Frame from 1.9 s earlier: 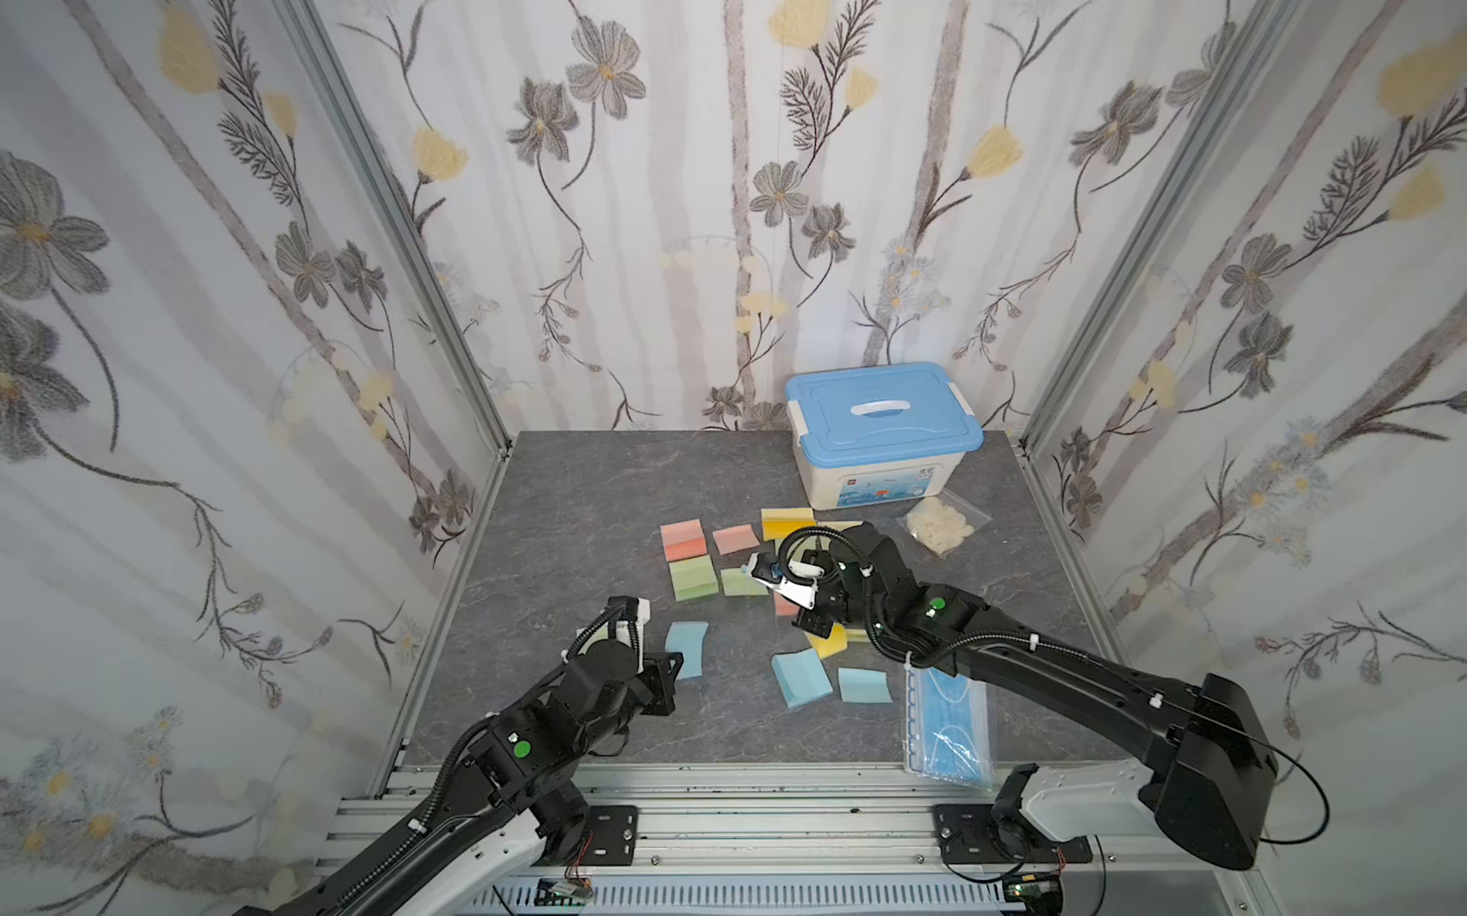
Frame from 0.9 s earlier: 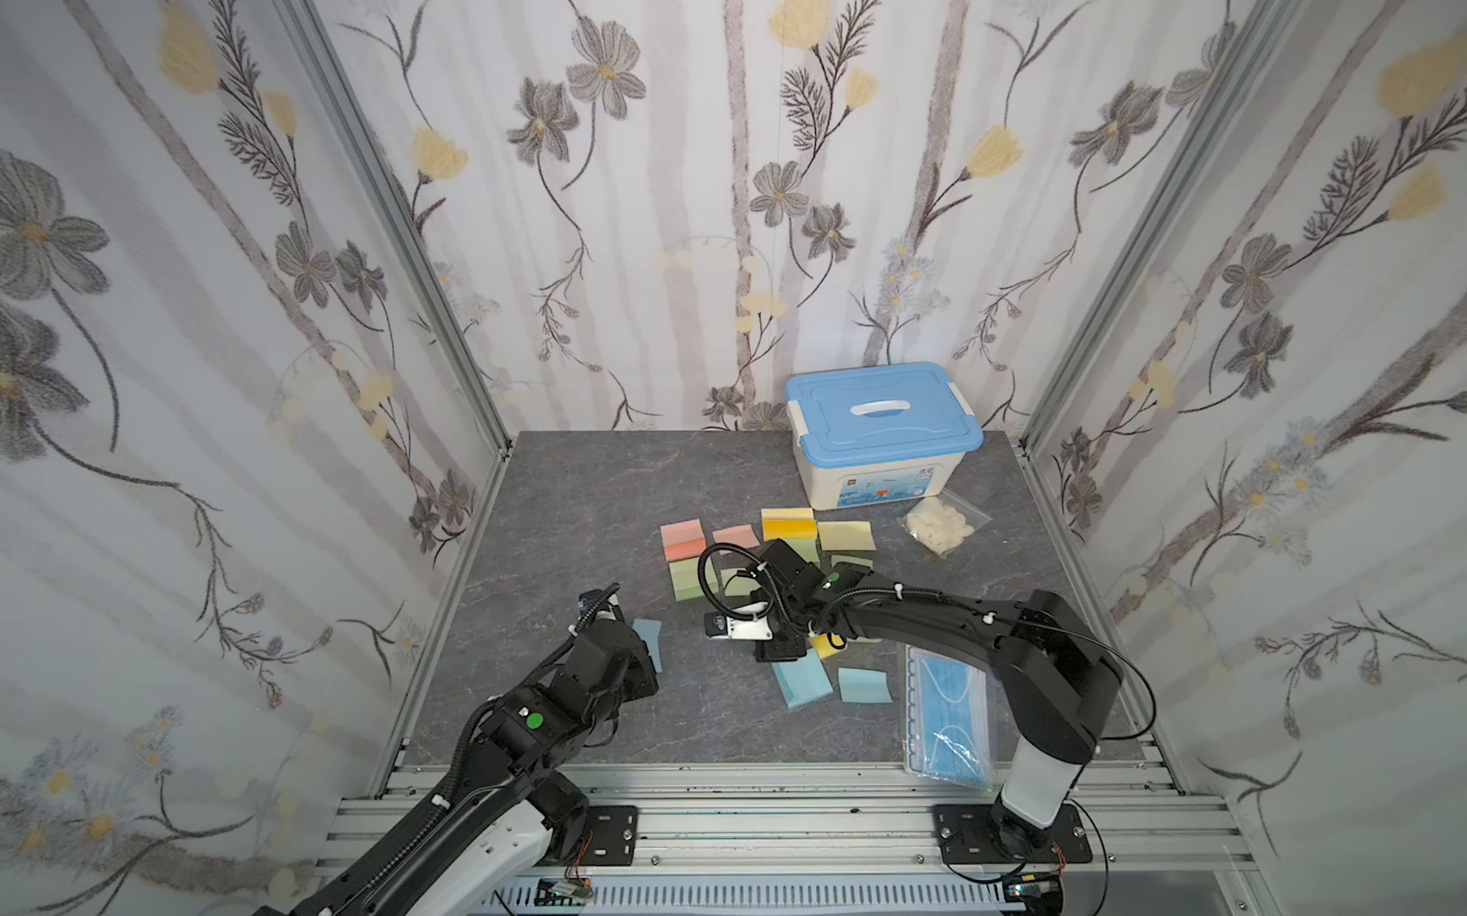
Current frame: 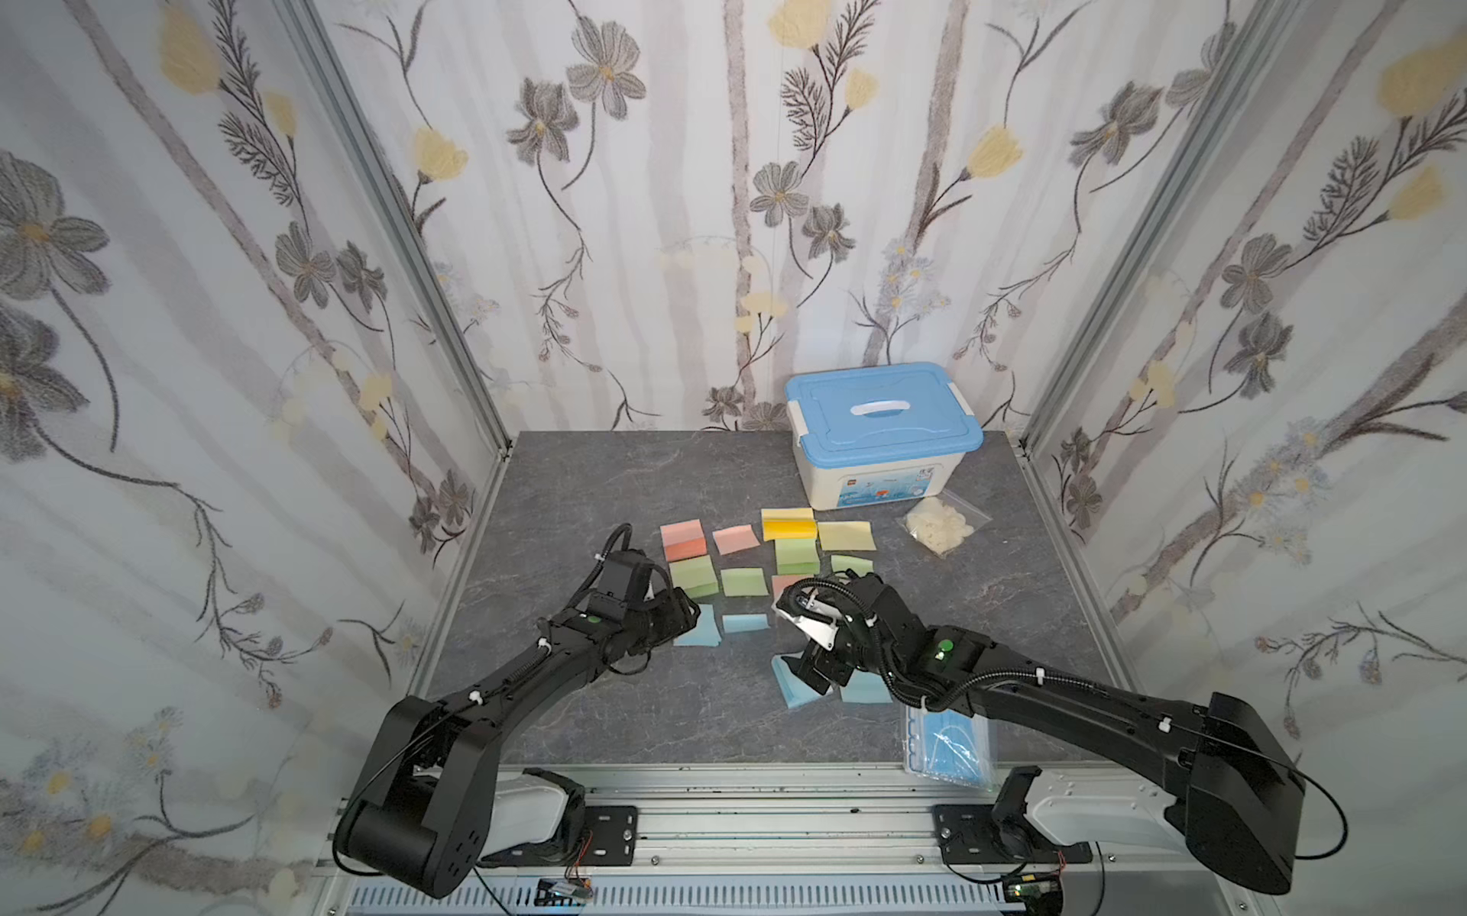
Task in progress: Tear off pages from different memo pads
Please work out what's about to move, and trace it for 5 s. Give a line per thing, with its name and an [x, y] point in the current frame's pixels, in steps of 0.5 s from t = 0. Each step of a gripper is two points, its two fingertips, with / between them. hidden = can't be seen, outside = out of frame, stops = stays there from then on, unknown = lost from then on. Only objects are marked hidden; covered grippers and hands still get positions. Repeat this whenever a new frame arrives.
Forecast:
green memo pad: hidden [591, 650] [596, 650] [609, 649] [639, 671] [690, 688] [713, 689] stops
green memo page: hidden [591, 650] [596, 650] [609, 649] [639, 671] [690, 688] [713, 689] stops
left gripper: [697, 609]/[694, 621] [596, 623]/[619, 623] [592, 635]/[616, 634] [605, 638]/[624, 637] [634, 662]/[653, 661] [691, 679]/[708, 678] [713, 684]/[725, 691] [706, 692]/[711, 710] stops
right gripper: [791, 666]/[818, 689] [793, 655]/[823, 682] [794, 655]/[823, 683] [795, 655]/[825, 684] [802, 659]/[829, 686] [808, 660]/[833, 686] [800, 668]/[827, 695] [784, 682]/[816, 712] [773, 688]/[805, 717] [763, 693]/[793, 723] [754, 697]/[782, 727]

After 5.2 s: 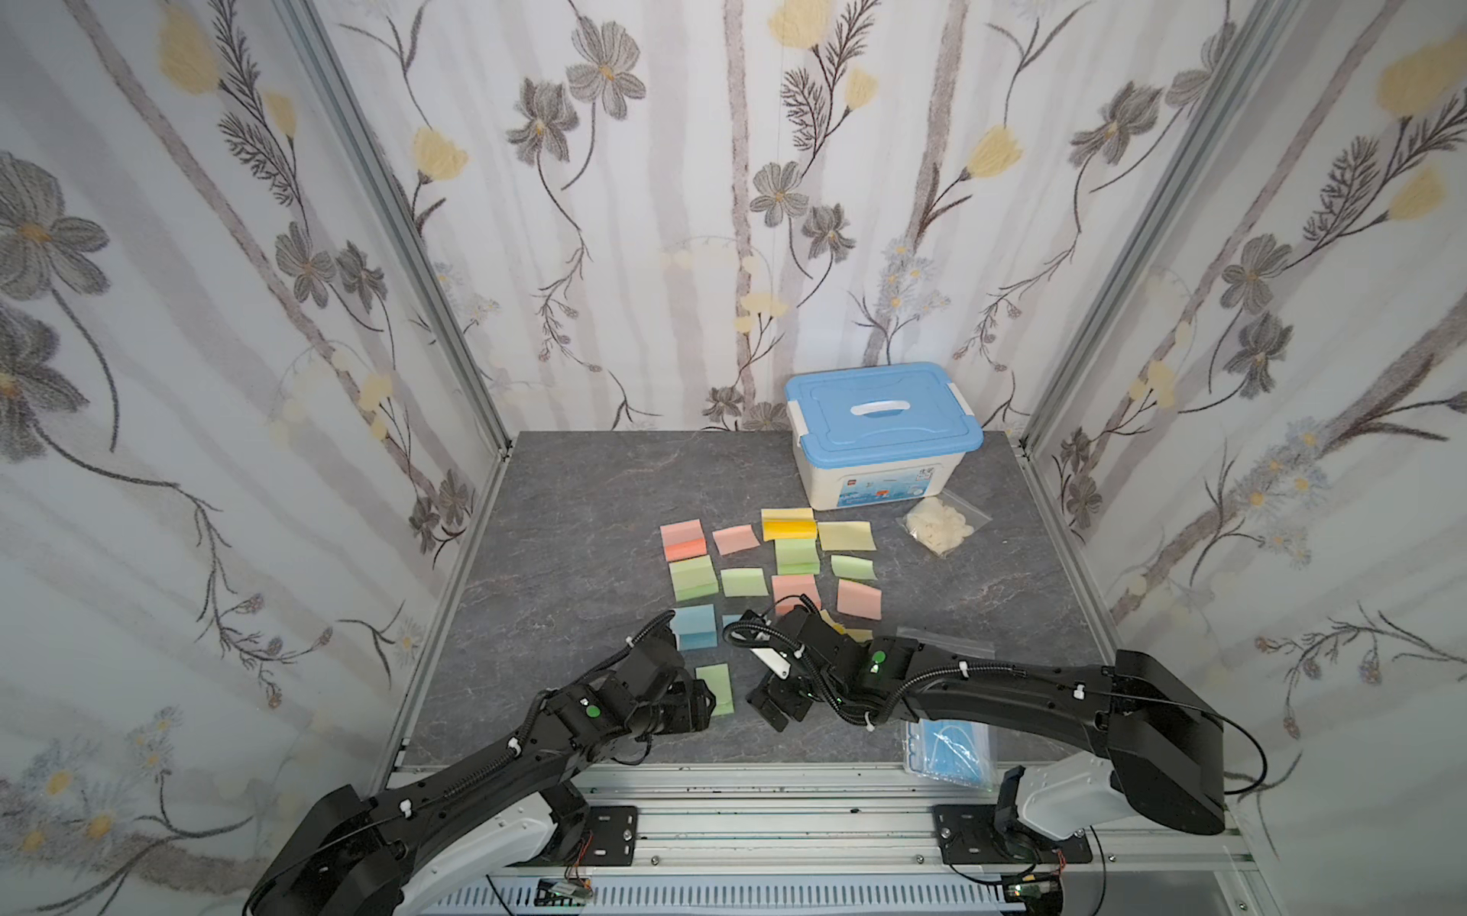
left gripper: [708, 692]/[711, 710] [721, 690]/[731, 708] [722, 684]/[733, 702] stops
right gripper: [752, 698]/[779, 728] [747, 675]/[770, 702] [751, 664]/[772, 689] stops

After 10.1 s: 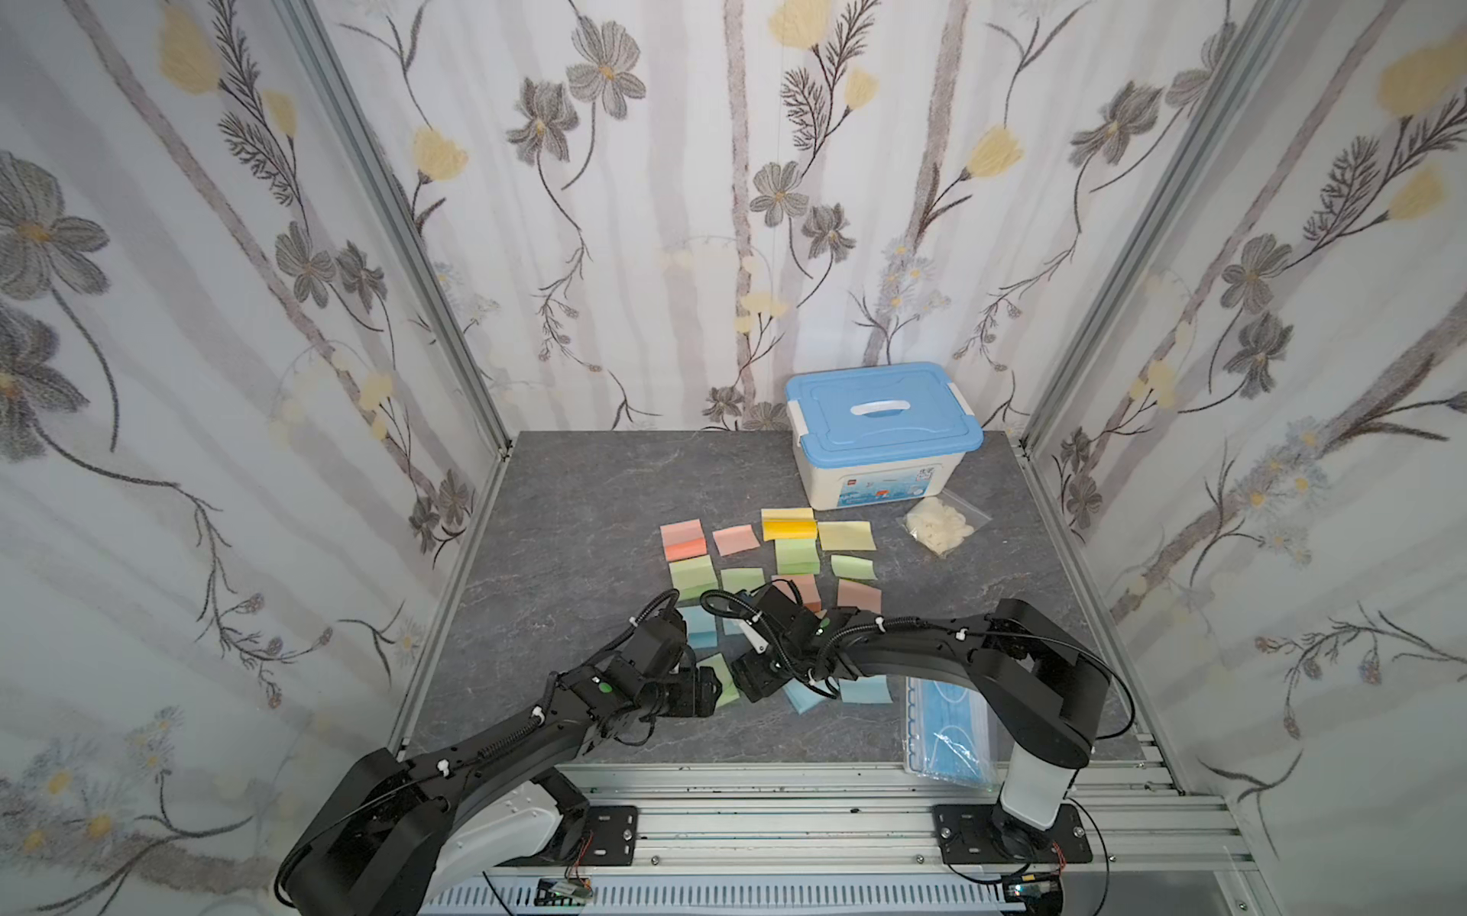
left gripper: [713, 673]/[720, 689] [710, 672]/[717, 688] [707, 671]/[713, 687] [712, 676]/[719, 692] [713, 676]/[720, 692] [706, 670]/[711, 686] [702, 669]/[708, 685] [683, 667]/[691, 689] [660, 666]/[669, 694] [655, 665]/[658, 702] [709, 675]/[698, 706]
right gripper: [731, 673]/[752, 701] [731, 673]/[752, 701] [731, 673]/[752, 701] [731, 673]/[752, 701] [731, 673]/[752, 701] [731, 672]/[752, 699] [720, 671]/[739, 697] [715, 672]/[732, 693] [711, 674]/[726, 688] [712, 669]/[724, 678] [728, 658]/[734, 665]

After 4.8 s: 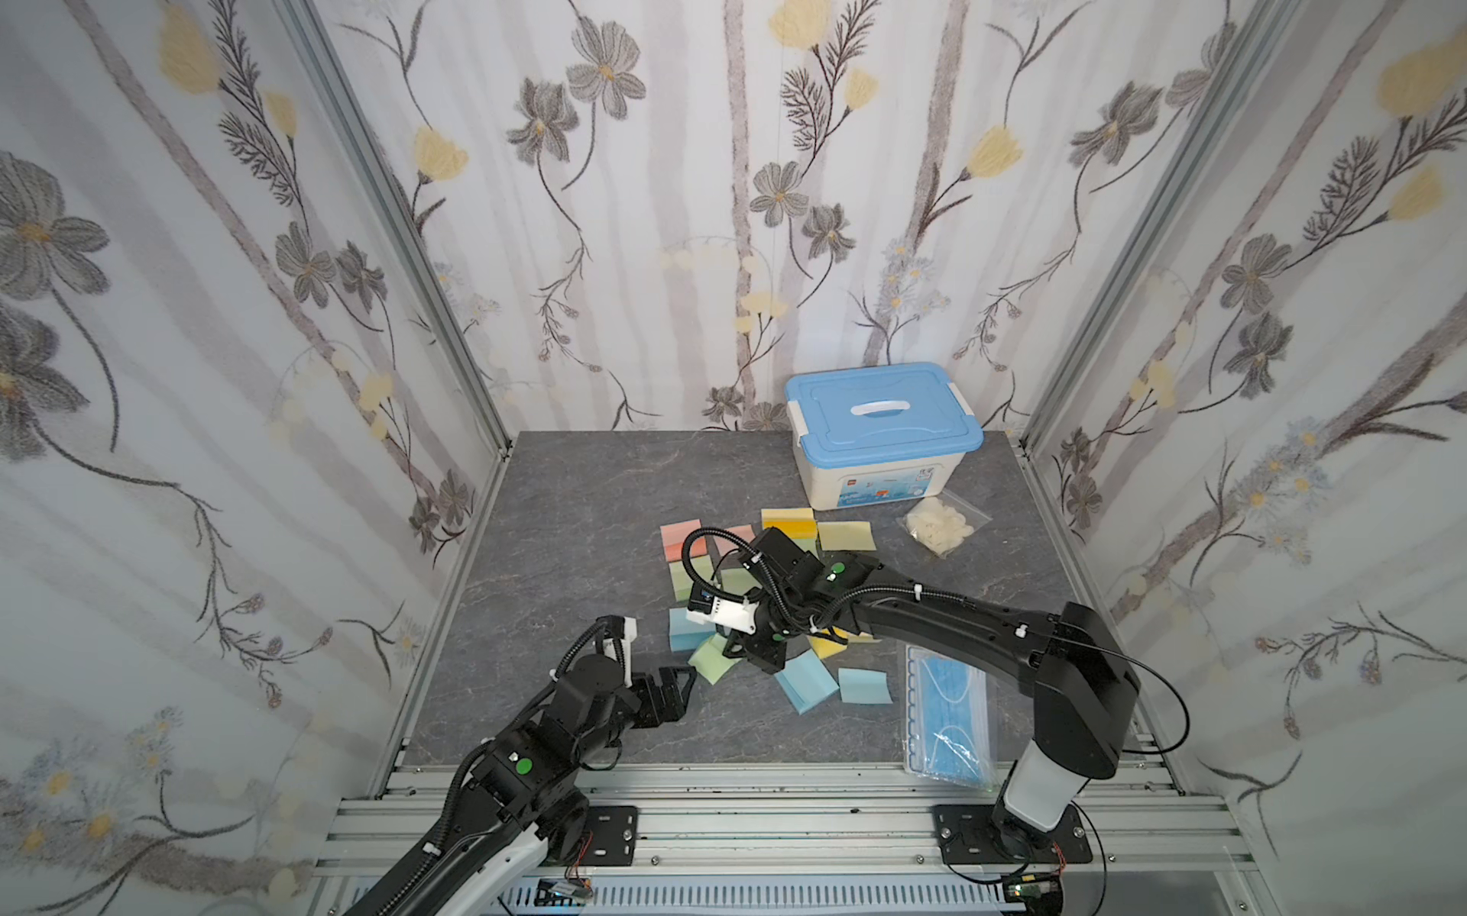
green memo pad: [715, 657] [713, 678] [715, 665] [676, 655] [648, 659] [662, 672] [686, 680] [701, 683] stops
green memo page: [715, 657] [720, 669] [734, 647] hidden hidden [743, 688] stops
left gripper: [694, 669]/[681, 712] [731, 685]/[724, 696] [713, 674]/[708, 684] [673, 669]/[669, 678] [648, 674]/[645, 683] [663, 685]/[661, 693] [689, 689]/[687, 696] [703, 676]/[701, 690] [709, 659]/[712, 676] [718, 671]/[736, 671] [715, 676]/[733, 676]
right gripper: [724, 650]/[731, 657] [733, 669]/[738, 676] [748, 640]/[753, 647] [754, 660]/[760, 666] [755, 697]/[762, 704] [773, 689]/[787, 701] [818, 660]/[843, 688] [850, 643]/[867, 675] [868, 642]/[883, 675] [871, 646]/[885, 680] [866, 653]/[883, 687]

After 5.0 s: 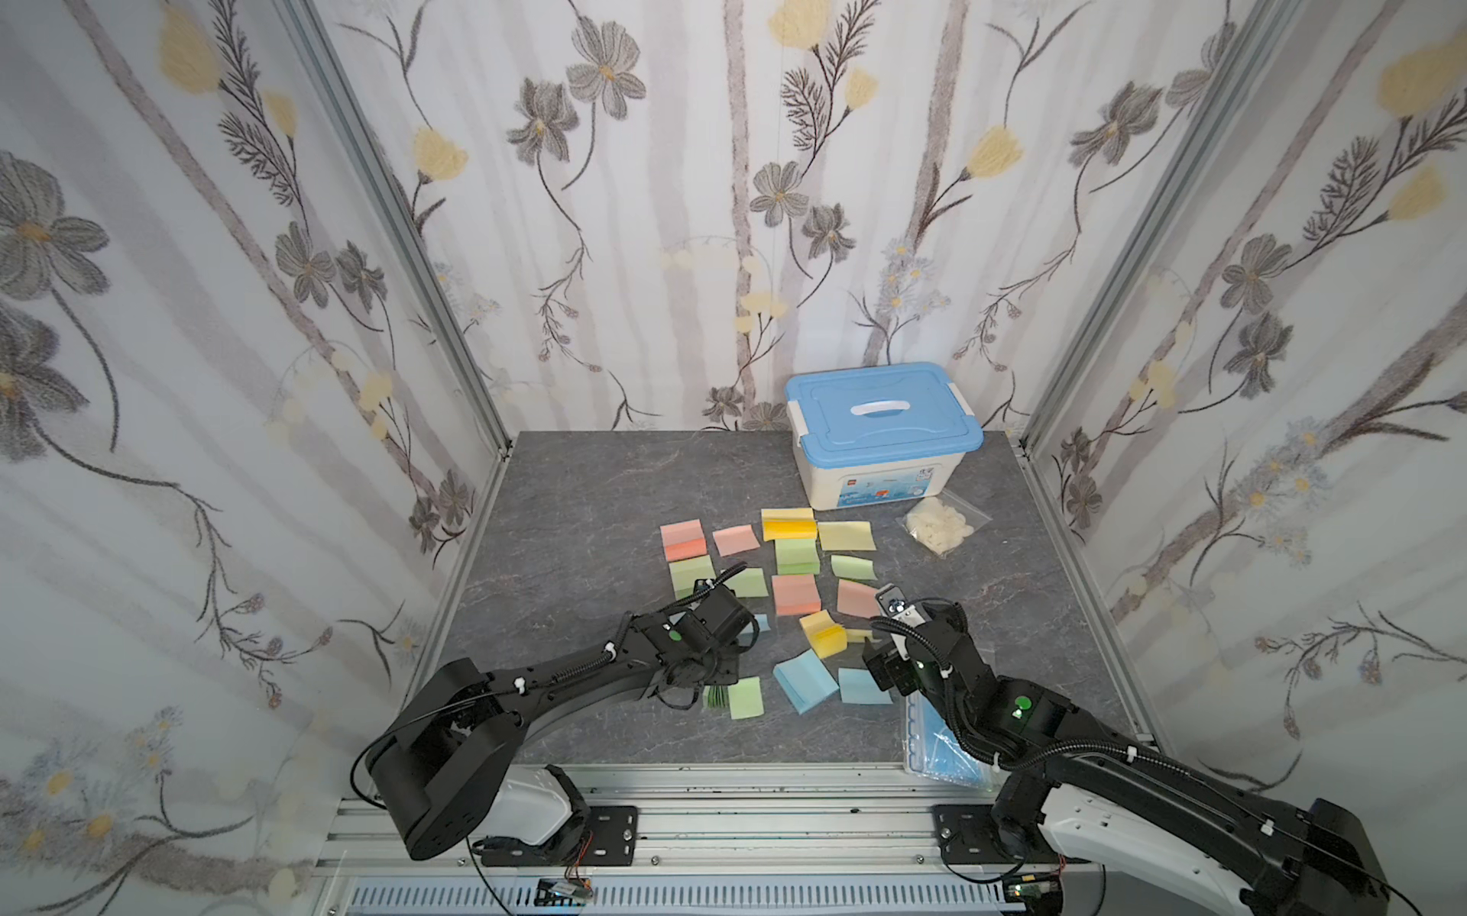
left gripper: [715, 676]/[733, 676] [697, 687]/[711, 682] [692, 666]/[699, 680] [665, 614]/[674, 655] [548, 621]/[635, 616] [532, 595]/[617, 584] [539, 584]/[619, 575] stops
right gripper: [866, 653]/[883, 687] [869, 653]/[883, 687] [866, 653]/[883, 687] [871, 643]/[885, 678] [928, 621]/[1018, 602] [933, 591]/[1025, 584] [915, 584]/[1006, 570] stops

